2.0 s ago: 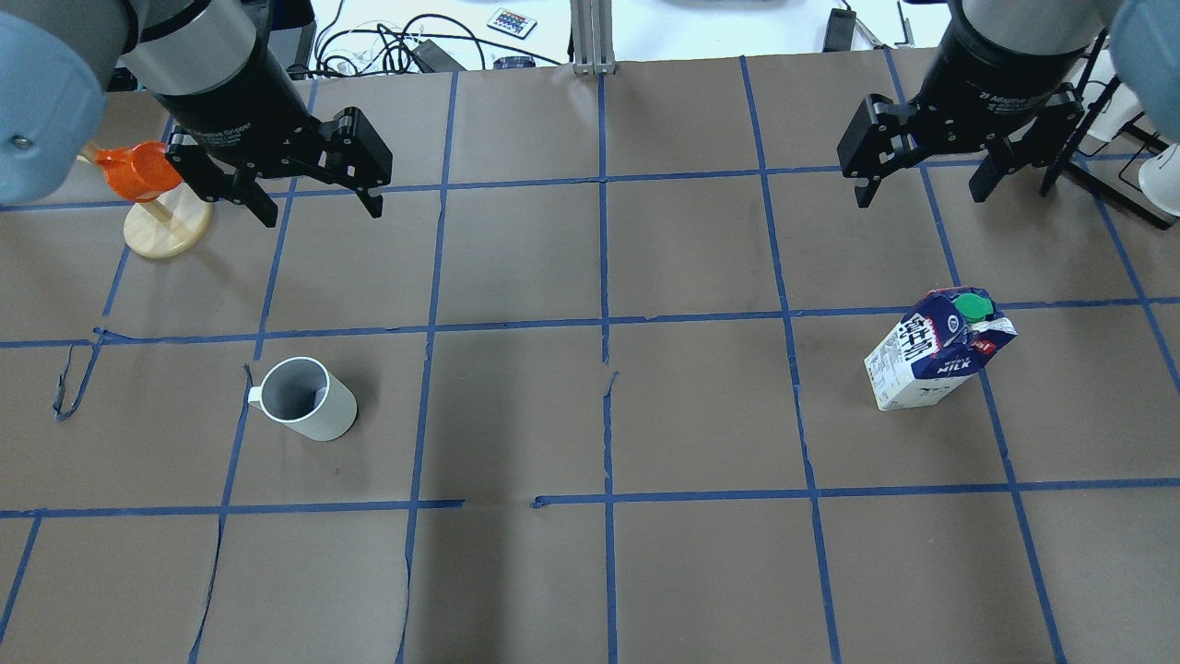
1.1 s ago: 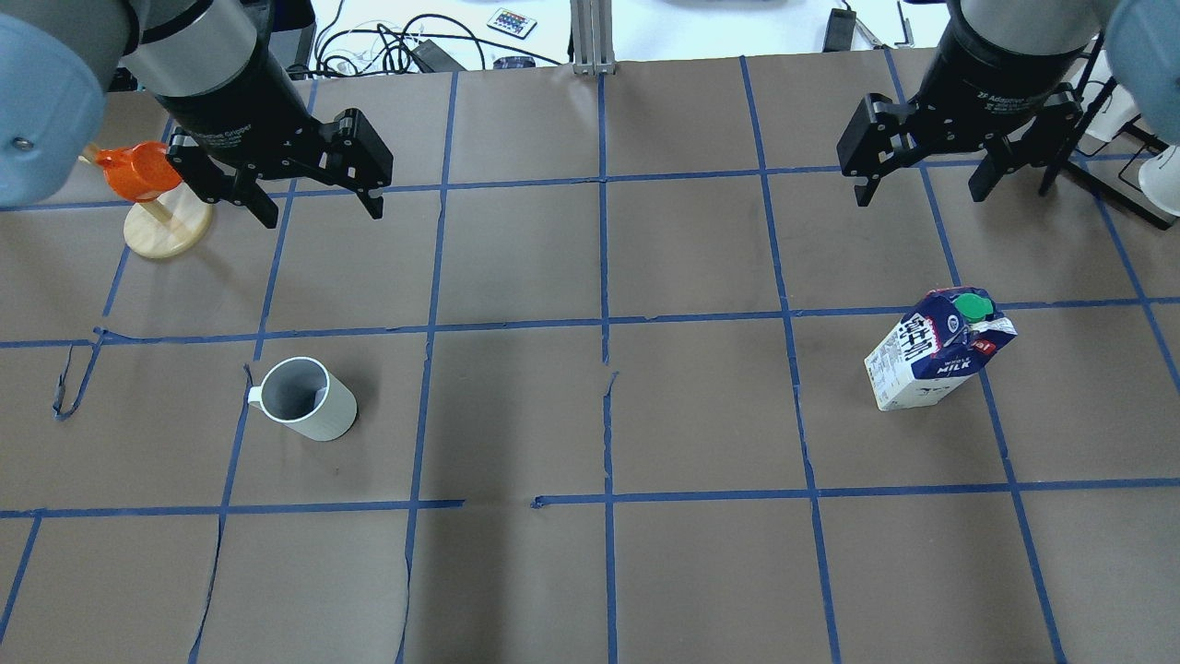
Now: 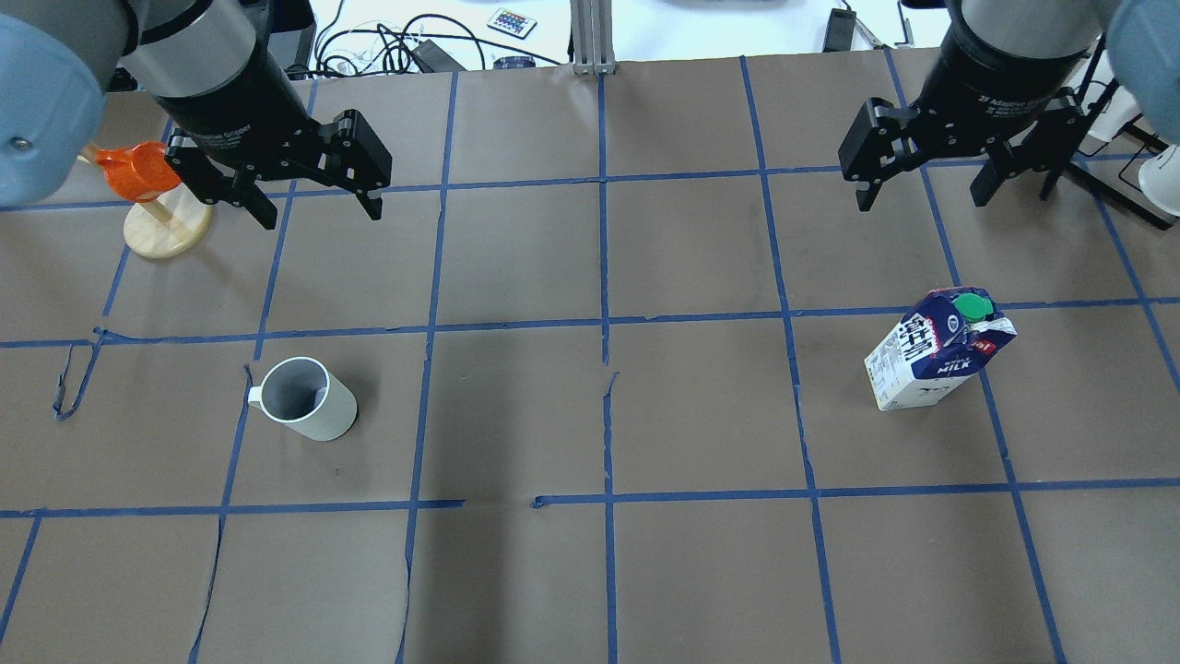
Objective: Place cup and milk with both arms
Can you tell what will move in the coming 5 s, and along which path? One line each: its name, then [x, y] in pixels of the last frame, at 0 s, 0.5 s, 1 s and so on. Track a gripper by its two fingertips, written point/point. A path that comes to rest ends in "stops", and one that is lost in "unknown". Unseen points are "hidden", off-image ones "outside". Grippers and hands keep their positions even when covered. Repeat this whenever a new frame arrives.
white mug: [306, 398] [306, 398] [306, 398] [306, 398] [306, 398] [306, 398] [305, 399] [297, 406] [303, 385] [338, 348] [388, 310]
blue and white milk carton: [937, 349] [937, 349] [937, 349] [937, 349] [937, 349] [937, 349] [937, 349] [937, 349] [938, 351] [940, 335] [918, 291]
robot's left gripper: [279, 223]/[375, 213] [279, 224]/[375, 214] [269, 234]/[364, 222] [259, 313]/[344, 304] [252, 388]/[325, 378] [288, 401]/[358, 391] [311, 402]/[361, 395] [325, 403]/[329, 403] [324, 380]/[329, 380] [368, 334]/[371, 333] [417, 288]/[420, 286]
robot's right gripper: [864, 203]/[969, 200] [867, 202]/[973, 200] [901, 215]/[1004, 214] [929, 262]/[1023, 259] [919, 299]/[1004, 286] [924, 317]/[1007, 301] [924, 328]/[1005, 314] [923, 331]/[994, 320] [929, 329]/[986, 320] [943, 316]/[975, 311] [924, 265]/[957, 263]

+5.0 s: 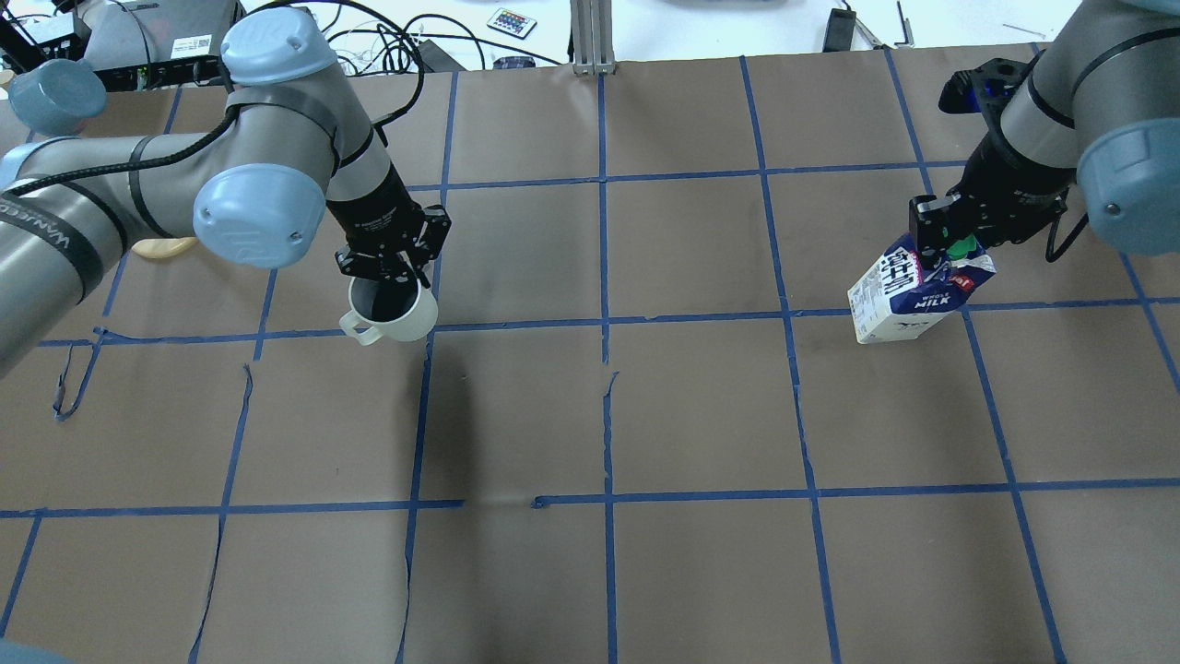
white mug: [391, 308] [465, 259] [551, 261] [593, 286] [608, 304] stops
blue and white milk carton: [916, 288] [885, 270] [880, 269] [884, 271] [887, 273] [885, 273] [836, 249] [741, 242] [699, 264] [682, 275] [679, 278]
robot's left gripper: [421, 284]/[424, 282] [492, 229]/[495, 227] [575, 232]/[578, 230] [620, 259]/[623, 257] [633, 278]/[635, 276] [615, 273]/[648, 247] [527, 213]/[593, 174] [398, 215]/[487, 189] [285, 207]/[378, 195] [269, 199]/[361, 191] [269, 226]/[361, 217]
robot's right gripper: [923, 263]/[955, 261] [890, 240]/[921, 240] [885, 241]/[916, 240] [889, 242]/[920, 242] [891, 243]/[922, 242] [889, 242]/[921, 242] [844, 219]/[876, 220] [736, 212]/[767, 212] [688, 236]/[718, 235] [670, 249]/[699, 248] [667, 253]/[696, 252]

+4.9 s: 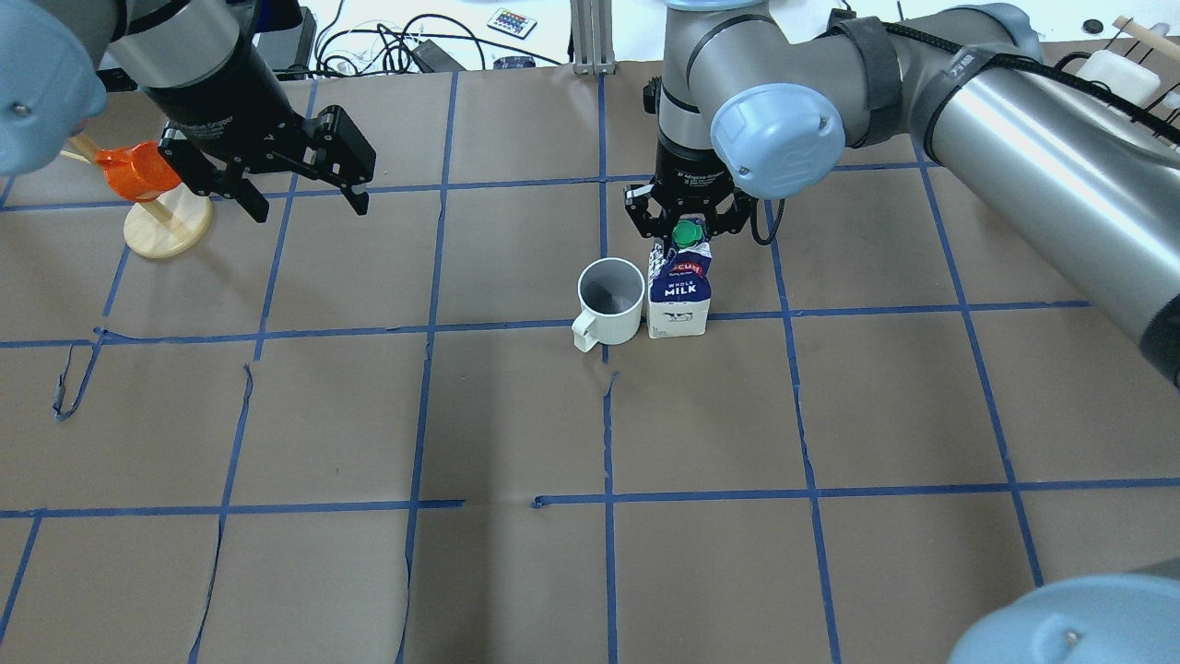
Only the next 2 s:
robot's left gripper: [270, 216]/[361, 208] [260, 241]/[353, 232] stops
robot's right gripper: [668, 253]/[696, 251] [659, 247]/[706, 247] [670, 206]/[752, 208] [765, 181]/[856, 184] [819, 184]/[914, 184]

